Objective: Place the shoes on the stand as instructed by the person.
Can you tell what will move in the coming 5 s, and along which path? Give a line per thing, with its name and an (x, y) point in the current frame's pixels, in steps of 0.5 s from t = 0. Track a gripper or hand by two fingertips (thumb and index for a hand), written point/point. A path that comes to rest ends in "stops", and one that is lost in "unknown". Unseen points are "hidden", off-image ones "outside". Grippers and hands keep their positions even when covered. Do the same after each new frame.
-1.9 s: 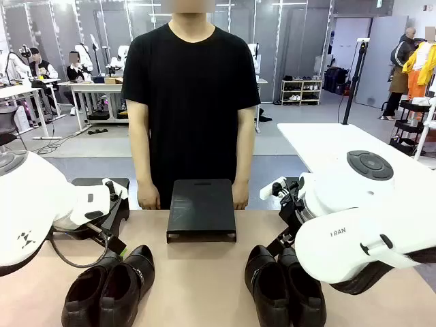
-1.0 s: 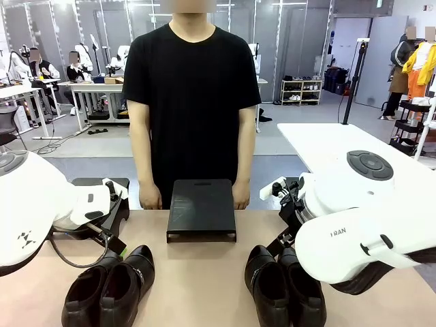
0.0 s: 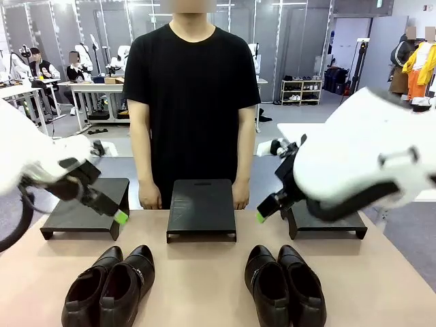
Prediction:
hand on the left: (161, 207)/(156, 211) (161, 207)/(157, 211) (162, 206)/(157, 211) (163, 205)/(158, 210) (168, 204)/(163, 209) (170, 205)/(167, 210) (168, 207)/(164, 212) (166, 209)/(162, 215) (166, 210)/(162, 216) (170, 211)/(166, 217) (177, 206)/(174, 213)
hand on the right: (233, 204)/(236, 209) (233, 204)/(237, 209) (233, 204)/(237, 209) (234, 204)/(238, 209) (236, 204)/(241, 209) (242, 196)/(249, 202) (252, 176)/(263, 184) (262, 156)/(276, 167) (267, 145)/(284, 157) (265, 145)/(283, 159) (270, 146)/(286, 160)
robot's left gripper: (122, 219)/(105, 210) (71, 202)/(73, 206) outside outside outside outside stops
robot's right gripper: (283, 207)/(260, 217) (318, 198)/(309, 189) (401, 197)/(413, 171) outside outside outside outside outside outside outside outside

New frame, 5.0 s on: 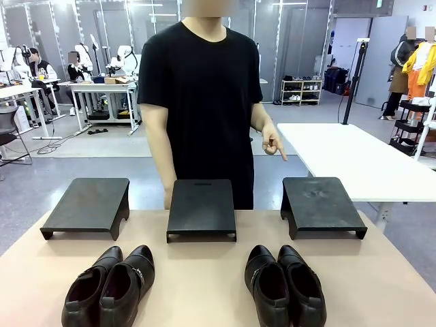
pair of black leather shoes: (286, 290) (286, 290) (286, 290) (286, 290) (286, 290) (286, 290) (286, 290) (286, 290) (286, 290) (291, 281) (297, 270)
hand on the left: (177, 206)/(174, 213) (186, 202)/(183, 209) stops
robot's right gripper: outside (392, 219)/(370, 190) (343, 251)/(309, 232) (322, 271)/(285, 259) (317, 286)/(279, 277) (315, 291)/(277, 286) (312, 299)/(275, 297) (304, 301)/(278, 302) (293, 303)/(286, 303) stops

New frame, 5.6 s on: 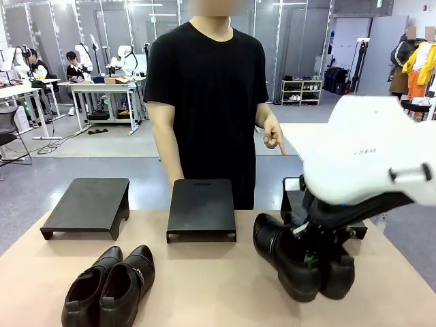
pair of black leather shoes: (305, 256) (322, 201) (323, 189) (324, 178) (325, 174) (324, 182) (321, 187) (319, 191) (319, 194) stops
hand on the right: (270, 139)/(285, 155) (267, 138)/(282, 153) (261, 138)/(277, 153) (254, 138)/(272, 153) (250, 138)/(269, 152) (249, 138)/(268, 151) (254, 137)/(275, 150) (258, 137)/(280, 149) (259, 138)/(281, 150) (261, 139)/(282, 151) (257, 147)/(276, 161)
robot's right gripper: (313, 264)/(309, 264) (330, 206)/(327, 206) (332, 182)/(329, 182) (333, 179)/(330, 179) (331, 183)/(329, 183) (330, 190)/(327, 190) (326, 195)/(324, 195) (325, 199)/(322, 199) (324, 205)/(321, 205) (332, 202)/(314, 202) (338, 198)/(311, 197)

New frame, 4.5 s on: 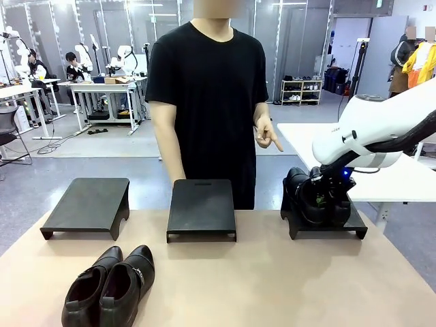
hand on the left: (186, 202)/(183, 210) (189, 202)/(186, 209) (193, 201)/(189, 208) (198, 201)/(195, 208) (195, 201)/(192, 208) (187, 200)/(183, 206) (178, 200)/(174, 205) (174, 194)/(170, 200) (180, 176)/(177, 181) (157, 135)/(154, 132) (156, 159)/(165, 171)
hand on the right: (261, 139)/(282, 151) (257, 147)/(276, 161) (258, 195)/(264, 198) (266, 197)/(272, 200) (267, 196)/(273, 199) (260, 197)/(266, 199) (250, 200)/(256, 203) (242, 201)/(247, 204) (234, 203)/(238, 208) stops
robot's right gripper: (332, 202)/(314, 202) (338, 198)/(311, 197) (339, 200)/(311, 199) (339, 200)/(311, 199) (339, 200)/(311, 199) (348, 177)/(320, 170) (402, 194)/(382, 172) outside outside outside outside

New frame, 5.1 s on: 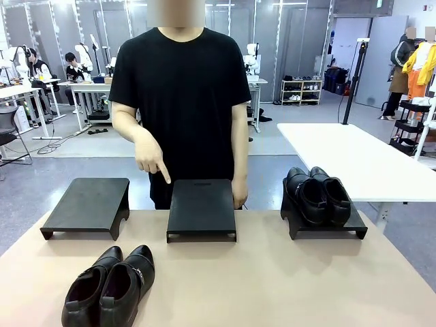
hand on the left: (157, 168)/(169, 183) (165, 164)/(176, 177) (172, 161)/(180, 176) (180, 155)/(184, 173) (185, 152)/(184, 170) (188, 150)/(184, 167) (193, 149)/(188, 166) (191, 149)/(187, 166) (185, 148)/(182, 165) stops
hand on the right: (232, 203)/(236, 208) (233, 202)/(237, 207) (238, 203)/(241, 208) (245, 203)/(248, 208) (254, 203)/(258, 208) (262, 204)/(265, 209) (265, 205)/(268, 210) (260, 206)/(263, 211) (243, 205)/(247, 209) stops
robot's left gripper: outside outside outside outside (29, 220)/outside (77, 247)/(40, 246) (99, 267)/(64, 263) (111, 267)/(76, 267) (119, 282)/(83, 283) (120, 293)/(85, 296) (114, 298)/(88, 301)

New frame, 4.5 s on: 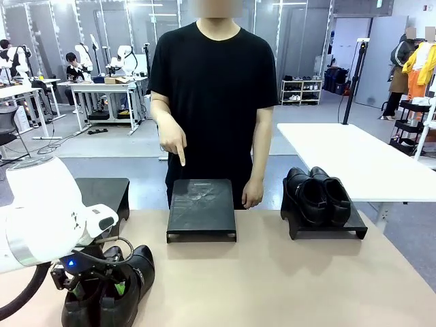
pair of black leather shoes: (108, 290) (107, 290) (106, 290) (105, 291) (105, 292) (103, 283) (112, 255) (150, 214) (169, 201) (183, 194) (189, 192)
robot's left gripper: (120, 293)/(85, 296) (114, 298)/(88, 301) (105, 302)/(98, 302) (101, 302)/(98, 302) (101, 303)/(98, 303) (101, 290)/(98, 290) (103, 261)/(99, 261) (149, 215)/(145, 216) (178, 196)/(175, 197) (188, 192)/(186, 192) (185, 195)/(183, 195)

